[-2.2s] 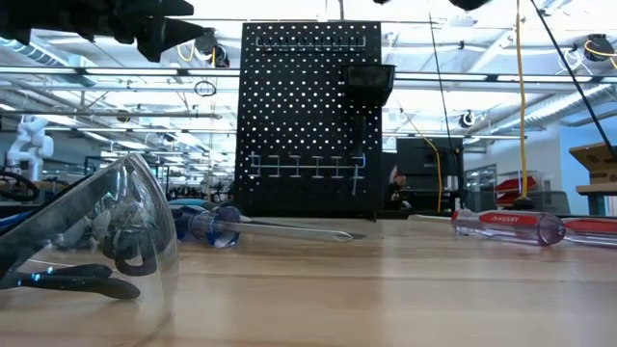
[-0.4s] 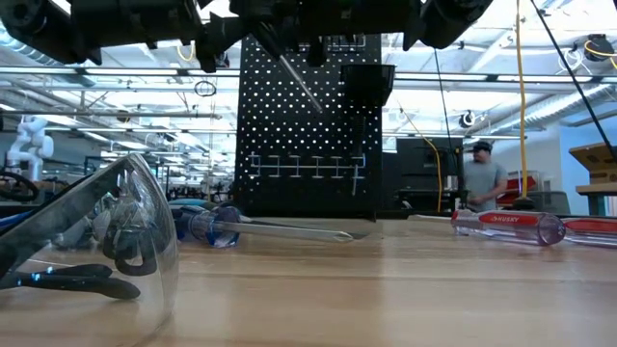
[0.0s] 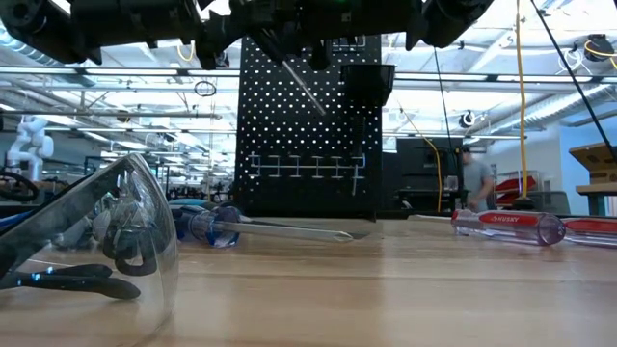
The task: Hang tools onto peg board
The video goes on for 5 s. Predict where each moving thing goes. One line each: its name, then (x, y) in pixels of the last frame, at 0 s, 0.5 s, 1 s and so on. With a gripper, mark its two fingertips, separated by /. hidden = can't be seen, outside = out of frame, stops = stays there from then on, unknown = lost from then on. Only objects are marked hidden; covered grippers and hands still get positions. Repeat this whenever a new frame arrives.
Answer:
black and blue screwdriver: (284, 63) (283, 64) (274, 79) (271, 85) (318, 102) (321, 102) (327, 114) (331, 130) (338, 149) (338, 154) (338, 154)
robot's left gripper: (262, 15)/outside (261, 8)/outside (257, 20)/(256, 8) (264, 30)/(268, 23) (316, 56)/(322, 52) (318, 57)/(324, 54) (326, 72)/(331, 69) (331, 87)/(337, 85) (339, 108)/(345, 106) (333, 112)/(347, 109) (321, 93)/(331, 85)
robot's right gripper: (235, 19)/(244, 29) (235, 19)/(244, 29) (256, 28)/(276, 50) (391, 116)/(412, 116) (407, 129)/(426, 132) stops

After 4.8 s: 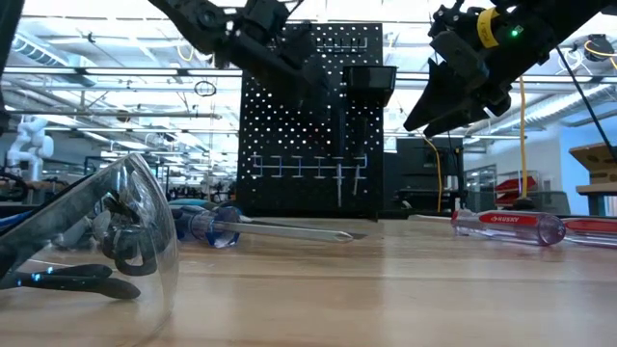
robot's left gripper: (326, 108)/(339, 103) (294, 91)/(300, 78) (259, 55)/(260, 28) (259, 50)/(255, 19) (255, 65)/(248, 36) (257, 54)/(252, 24) (254, 65)/(242, 34) (250, 84)/(238, 56) (250, 83)/(239, 55) (242, 104)/(228, 79) (232, 125)/(216, 105)
robot's right gripper: (406, 129)/(425, 134) (406, 129)/(426, 137) (376, 128)/(398, 140) (318, 101)/(335, 120) (302, 109)/(316, 130) (294, 100)/(311, 123) (285, 90)/(300, 118) (215, 156)/(246, 169) (286, 181)/(315, 187) (303, 146)/(335, 162) (209, 135)/(246, 168)

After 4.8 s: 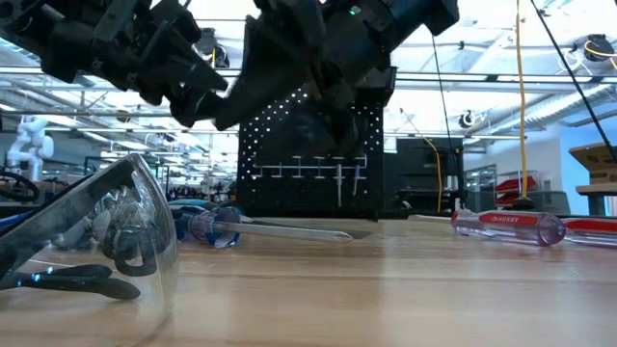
robot's left gripper: (240, 111)/(225, 87) (231, 128)/(215, 108) (231, 128)/(214, 110) (230, 131)/(213, 113) (231, 129)/(214, 111) (231, 129)/(214, 109) (231, 129)/(214, 108) (228, 129)/(210, 108) (167, 106)/(128, 55) (142, 165)/(130, 146) (162, 143)/(152, 121)
robot's right gripper: (218, 126)/(254, 160) (213, 160)/(251, 180) (237, 210)/(275, 217) (236, 214)/(275, 222) (226, 177)/(266, 195) (229, 183)/(270, 198) (229, 183)/(268, 196) (204, 156)/(244, 178) (157, 87)/(197, 121) (146, 115)/(185, 147) (116, 152)/(159, 169)

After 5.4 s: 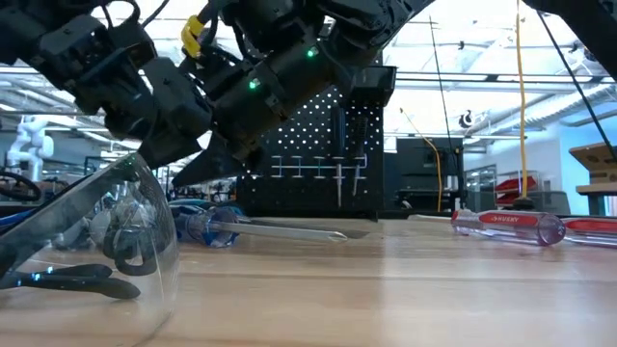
large black and blue screwdriver: (253, 221) (253, 221) (245, 223) (245, 223) (251, 222) (262, 221) (299, 217) (299, 113) (327, 30) (334, 2) hidden
clear blue-handled screwdriver: (247, 228) (247, 228) (189, 230) stops
robot's left gripper: (176, 140)/(166, 121) (167, 117)/(156, 91) (167, 122)/(157, 94) (170, 116)/(158, 87) (170, 115)/(158, 87) (170, 113)/(159, 83) (174, 100)/(160, 68) (173, 92)/(154, 59) (174, 86)/(155, 51) (177, 72)/(157, 35) (177, 71)/(158, 34)
robot's right gripper: (134, 170)/(174, 182) (169, 204)/(205, 204) (189, 213)/(224, 212) (194, 171)/(233, 184) (195, 201)/(239, 210) (230, 239)/(262, 240) (239, 232)/(258, 230) (212, 113)/(227, 110) outside outside outside

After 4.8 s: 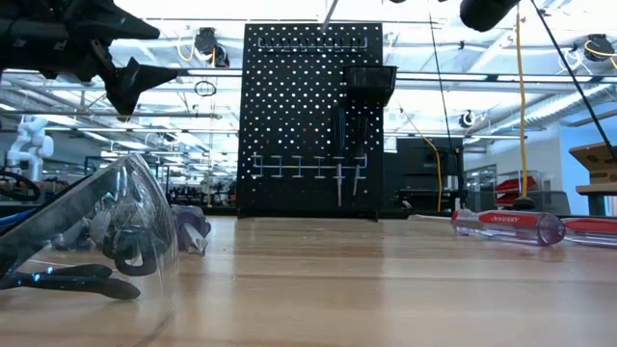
large black and blue screwdriver: hidden hidden hidden (357, 0) (362, 6) (361, 15) (365, 26) (369, 34) (370, 34) (367, 35) (365, 36)
robot's left gripper: (177, 73)/(158, 36) (178, 66)/(159, 29) (185, 29)/outside (187, 30)/outside stops
robot's right gripper: outside outside outside outside outside outside outside (376, 2)/(386, 10) (368, 9)/(384, 17) (362, 4)/(382, 10) (348, 8)/(368, 10)

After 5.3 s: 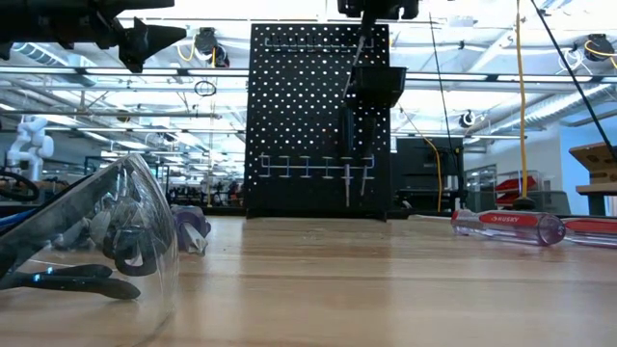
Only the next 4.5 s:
robot's left gripper: (187, 32)/(175, 3) (187, 32)/(175, 3) (187, 36)/(176, 9) (187, 36)/(176, 8) (187, 37)/(176, 9) (187, 37)/(175, 9) (186, 38)/(172, 8) (185, 34)/(167, 2) (185, 32)/outside (185, 29)/outside
robot's right gripper: (346, 16)/(366, 17) (346, 29)/(365, 27) (354, 15)/(376, 12) outside outside outside (308, 4)/(322, 47) (237, 88)/(271, 134) (219, 134)/(266, 172) (177, 193)/(241, 211)

